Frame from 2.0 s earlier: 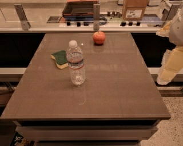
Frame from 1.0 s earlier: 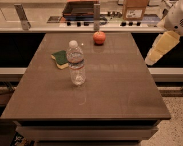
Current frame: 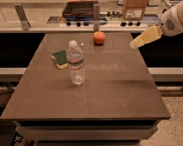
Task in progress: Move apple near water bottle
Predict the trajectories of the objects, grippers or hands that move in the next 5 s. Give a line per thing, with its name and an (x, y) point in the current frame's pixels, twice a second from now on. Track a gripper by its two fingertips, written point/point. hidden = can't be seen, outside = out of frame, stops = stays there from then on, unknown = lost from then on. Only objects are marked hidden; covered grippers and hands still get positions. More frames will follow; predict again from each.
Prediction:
robot gripper: (132, 45)/(149, 28) (125, 42)/(142, 28) (125, 40)/(141, 27) (119, 39)/(133, 27) (113, 39)/(126, 28) (106, 39)/(119, 29) (100, 39)/(112, 29) (95, 39)/(106, 30) (92, 39)/(102, 30) (90, 39)/(99, 31) (89, 40)/(98, 32)

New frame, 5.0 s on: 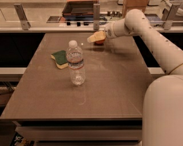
robot gripper: (89, 40)/(98, 32) (90, 41)/(96, 34) (90, 41)/(95, 34) stops

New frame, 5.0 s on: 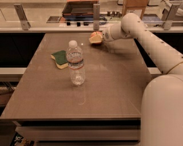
red apple: (96, 38) (96, 38) (96, 38) (99, 38) (103, 36) (106, 37) (109, 38) (111, 41) (110, 47) (109, 53) (105, 59)
robot gripper: (90, 41)/(93, 34) (90, 41)/(93, 34) (90, 41)/(93, 34) (92, 40)/(96, 34) (95, 40)/(100, 33) (98, 40)/(103, 33) (102, 42)/(107, 34) (104, 46)/(109, 37) (103, 52)/(109, 42) (101, 59)/(107, 48) (98, 66)/(104, 54)

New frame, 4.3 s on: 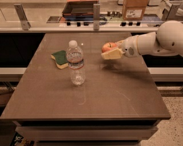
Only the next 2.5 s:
red apple: (110, 50) (107, 57) (103, 63) (100, 68) (100, 70) (99, 71)
robot gripper: (102, 56)/(108, 46) (99, 63)/(105, 52) (95, 70)/(102, 58) (92, 75)/(99, 62) (91, 77)/(98, 64) (90, 78)/(97, 65)

